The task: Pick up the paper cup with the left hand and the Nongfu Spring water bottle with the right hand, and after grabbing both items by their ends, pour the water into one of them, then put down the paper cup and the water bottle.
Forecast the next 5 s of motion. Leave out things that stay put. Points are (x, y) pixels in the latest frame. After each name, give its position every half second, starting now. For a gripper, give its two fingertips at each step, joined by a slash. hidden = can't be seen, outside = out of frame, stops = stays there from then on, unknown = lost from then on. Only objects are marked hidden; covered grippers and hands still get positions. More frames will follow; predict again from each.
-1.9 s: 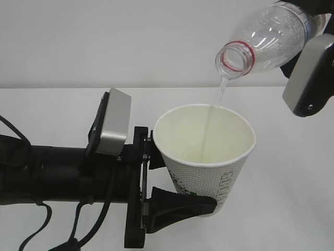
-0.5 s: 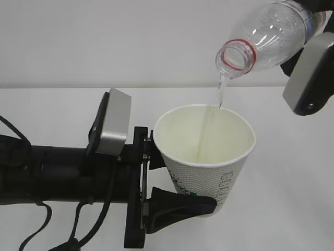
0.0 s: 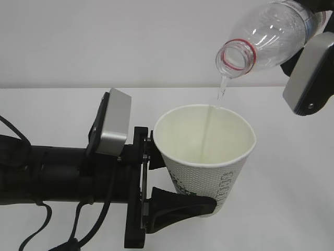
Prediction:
white paper cup: (204, 158) (204, 158) (204, 158) (204, 159) (205, 161) (205, 164) (206, 166) stops
robot's left gripper: (203, 162)/(211, 200) (203, 162)/(211, 200) (203, 162)/(211, 200) (203, 162)/(211, 200) (203, 162)/(211, 200) (203, 163)/(211, 202) (204, 169)/(211, 209) stops

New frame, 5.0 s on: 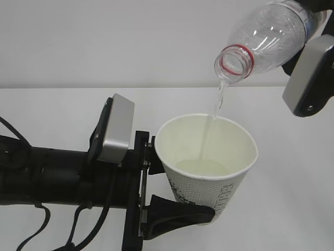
robot's right gripper: (266, 31)/outside (266, 31)/outside (266, 31)/outside (266, 29)/outside (266, 28)/outside (266, 27)/outside (266, 27)/outside (266, 27)/outside (266, 26)/outside (266, 26)/outside (266, 24)/outside

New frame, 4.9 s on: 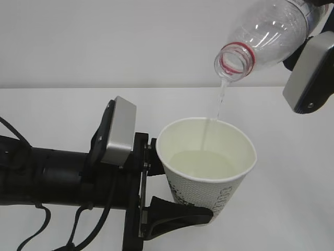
clear water bottle with red neck ring: (275, 32) (275, 33) (275, 33) (275, 33) (275, 31) (275, 29) (276, 26) (282, 15) (289, 4) (296, 0) (299, 0)
robot's right gripper: (266, 24)/outside (266, 23)/outside (267, 23)/outside (267, 23)/outside (267, 23)/outside (267, 22)/outside (265, 22)/outside (266, 21)/outside (266, 19)/outside (264, 17)/outside (263, 16)/outside

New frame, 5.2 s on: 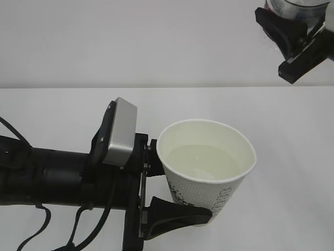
clear water bottle with red neck ring: (300, 0) (302, 0) (310, 0) (323, 5) (333, 10) hidden (333, 20) (330, 38) (318, 53) (309, 65) (303, 70)
robot's left gripper: (200, 172)/(207, 210) (200, 172)/(207, 210) (200, 172)/(207, 210) (200, 172)/(207, 210) (200, 172)/(207, 210) (200, 172)/(207, 210) (200, 171)/(207, 208) (200, 169)/(207, 206) stops
robot's right gripper: (263, 14)/outside (263, 12)/outside (280, 11)/outside (297, 20)/(327, 9) (314, 22)/outside outside (331, 32)/outside (308, 53)/outside (294, 70)/(320, 67) (284, 84)/(308, 81) (277, 89)/(300, 86)

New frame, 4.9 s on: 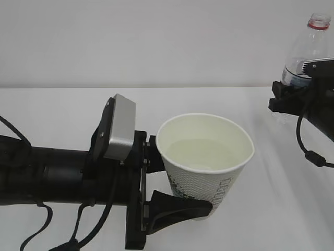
white paper cup: (204, 164) (203, 162) (196, 139) (181, 110) (157, 86) (112, 68) (71, 58) (36, 52) (17, 56) (26, 60) (22, 73)
robot's left gripper: (199, 167)/(207, 203) (198, 166)/(207, 202) (194, 150)/(206, 180) (178, 115)/(196, 137) (156, 94)/(176, 109) (113, 78)/(133, 89) (70, 68)/(91, 76) (37, 64)/(59, 68) (12, 66)/(36, 67) (23, 71)/(45, 72) (15, 83)/(36, 82)

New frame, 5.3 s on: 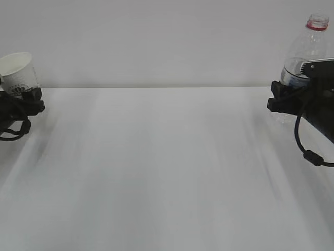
white paper cup: (19, 81) (22, 87) (25, 93) (27, 96) stops
robot's left gripper: (16, 91)/(36, 89) (22, 104)/(42, 103) (19, 102)/(44, 100) (17, 124)/(43, 122) outside/(25, 105) outside/(20, 50) outside/(12, 40) outside outside outside outside

